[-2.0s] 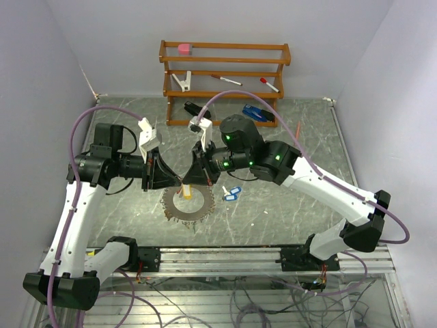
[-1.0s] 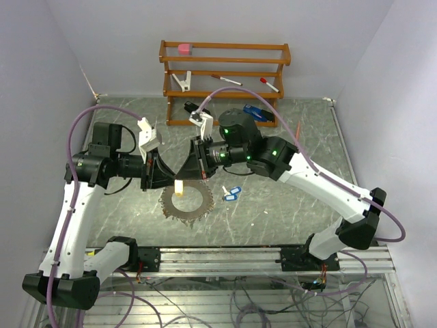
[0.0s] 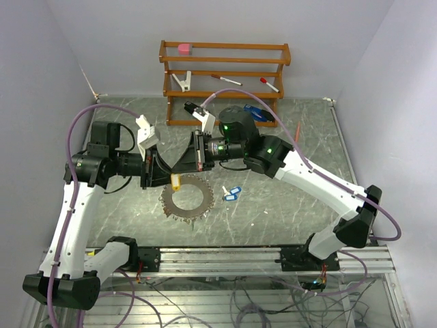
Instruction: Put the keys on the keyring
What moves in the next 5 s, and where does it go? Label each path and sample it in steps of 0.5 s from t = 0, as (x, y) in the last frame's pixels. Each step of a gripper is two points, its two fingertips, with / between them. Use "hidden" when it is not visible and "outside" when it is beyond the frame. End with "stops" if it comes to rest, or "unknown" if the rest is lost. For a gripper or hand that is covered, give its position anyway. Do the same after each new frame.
large metal keyring disc with keys: (187, 197) (194, 206) (195, 212) (195, 214) (196, 212) (196, 211) (196, 208) (197, 206) (196, 205) (196, 204) (194, 197)
key with yellow tag: (175, 181) (179, 183) (189, 187) (190, 189) (190, 187) (190, 184) (189, 182) (188, 179) (186, 177) (185, 176) (184, 170)
robot's left gripper: (180, 178)/(180, 179) (184, 186)/(184, 186) (186, 191)/(186, 191) (186, 193)/(186, 193) (187, 190)/(187, 190) (187, 190)/(187, 190) (188, 189)/(187, 189) (188, 185)/(188, 185) (188, 185)/(188, 186) (187, 184)/(187, 184) (186, 175)/(186, 176)
robot's right gripper: (173, 170)/(173, 170) (175, 168)/(176, 169) (183, 160)/(186, 161) (194, 148)/(197, 146) (194, 181)/(202, 169) (192, 182)/(201, 169) (192, 180)/(203, 167) (192, 182)/(203, 168) (193, 180)/(204, 166) (188, 172)/(199, 158) (190, 161)/(203, 148)

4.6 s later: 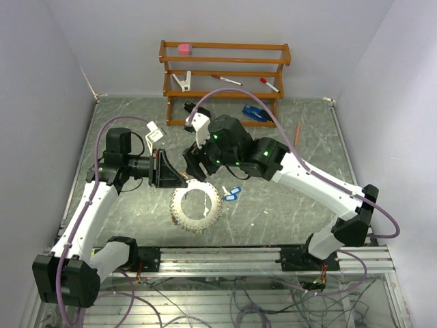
large metal keyring disc with keys: (196, 204) (194, 196) stops
robot's left gripper: (187, 184)/(187, 184) (186, 174)/(186, 174) (185, 175)/(185, 176) (186, 174)/(186, 175) (186, 174)/(186, 175) (185, 175)/(185, 175) stops
robot's right gripper: (187, 171)/(199, 157) (192, 160)/(203, 148) (191, 169)/(197, 161) (186, 189)/(193, 178) (183, 185)/(190, 172) (180, 180)/(188, 167) (177, 179)/(186, 162) (177, 152)/(190, 137) (187, 162)/(199, 148) (185, 167)/(196, 153) (181, 170)/(191, 156)

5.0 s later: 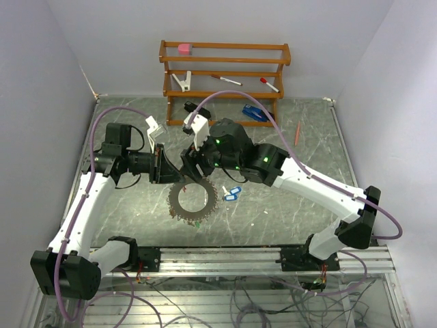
large metal keyring disc with keys: (193, 198) (193, 198) (193, 198) (193, 198) (193, 197) (191, 195) (190, 195) (190, 194) (186, 174) (188, 181) (193, 180)
key with yellow tag: (182, 173) (182, 173) (182, 173) (182, 173) (183, 173) hidden hidden hidden (188, 166) stops
robot's left gripper: (185, 178)/(185, 179) (185, 178)/(185, 179) (185, 178)/(185, 179) (185, 178)/(185, 179) (185, 178)/(185, 178) (183, 175)/(184, 176) (183, 176)/(183, 176) (182, 175)/(182, 176) (180, 161)/(182, 166) (181, 154)/(183, 164) (184, 152)/(185, 161)
robot's right gripper: (181, 170)/(191, 156) (182, 170)/(193, 156) (185, 164)/(197, 150) (187, 162)/(198, 149) (184, 170)/(189, 162) (181, 174)/(186, 167) (182, 173)/(184, 169) (182, 172)/(183, 171) (191, 164)/(191, 164) (193, 164)/(194, 164) (190, 161)/(190, 161)

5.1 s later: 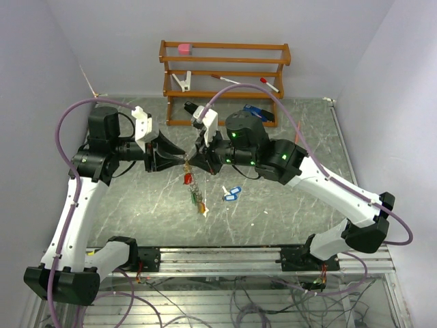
large metal keyring disc with keys: (194, 180) (193, 171) (194, 171) (193, 171) (188, 169) (187, 167) (197, 163) (193, 165) (190, 166) stops
key with yellow tag: (187, 167) (189, 165) (191, 166) (191, 166) (189, 160) (189, 157) (184, 154) (185, 155) (192, 165) (200, 178) (217, 169)
robot's left gripper: (184, 152)/(185, 161) (186, 158)/(186, 159) (185, 159)/(185, 160) (185, 159)/(185, 160) (186, 152)/(186, 155) (184, 145)/(185, 150) (182, 140)/(183, 151) (184, 145)/(184, 150) (184, 152)/(184, 152) stops
robot's right gripper: (189, 161)/(189, 161) (187, 159)/(187, 159) (186, 160)/(187, 159) (187, 159)/(187, 158) (189, 153)/(190, 152) (187, 147)/(188, 147) (188, 148)/(188, 148) (186, 150)/(187, 149) (186, 150)/(186, 150) (186, 148)/(186, 147) (182, 143)/(183, 143)

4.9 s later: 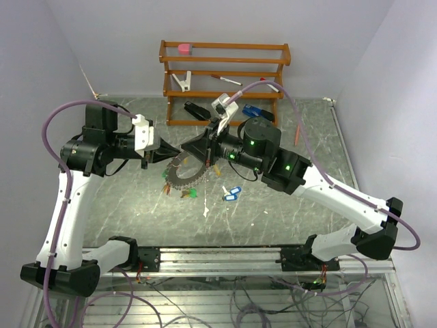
large metal keyring disc with keys: (188, 167) (185, 166) (186, 167) (186, 167) (186, 167) (187, 171) (191, 173) (195, 173) (191, 174) (186, 176) (186, 179)
key with yellow tag: (217, 169) hidden (211, 165) hidden hidden hidden (191, 169) hidden hidden hidden hidden
robot's left gripper: (182, 154)/(182, 154) (182, 154)/(182, 154) (181, 155)/(181, 155) (180, 157)/(180, 157) (181, 157)/(181, 157) (180, 154)/(180, 154) (179, 147)/(181, 162) (180, 144)/(184, 170) (189, 150)/(192, 175) (188, 149)/(192, 170) (190, 157)/(191, 163)
robot's right gripper: (183, 144)/(183, 143) (182, 143)/(182, 142) (182, 144)/(183, 143) (183, 144)/(184, 144) (184, 143)/(185, 143) (183, 149)/(184, 149) (188, 155)/(189, 155) (191, 153)/(192, 153) (184, 155)/(184, 154) stops

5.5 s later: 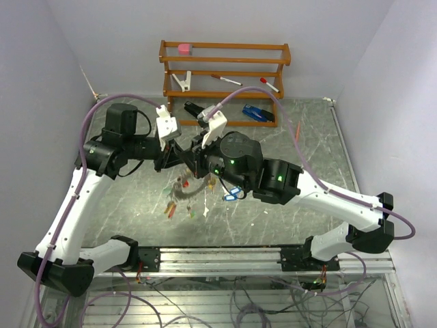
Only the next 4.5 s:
large metal keyring disc with keys: (191, 182) (190, 192) (190, 197) stops
robot's left gripper: (190, 158)/(190, 160) (188, 160)/(188, 160) (174, 158)/(178, 165) (170, 154)/(174, 159) (170, 153)/(175, 158) stops
robot's right gripper: (179, 153)/(180, 153) (198, 153)/(204, 149) (205, 178)/(215, 171) (201, 185)/(206, 176) (199, 182)/(202, 175) (200, 182)/(201, 178) (190, 176)/(194, 170) (188, 178)/(191, 174) stops

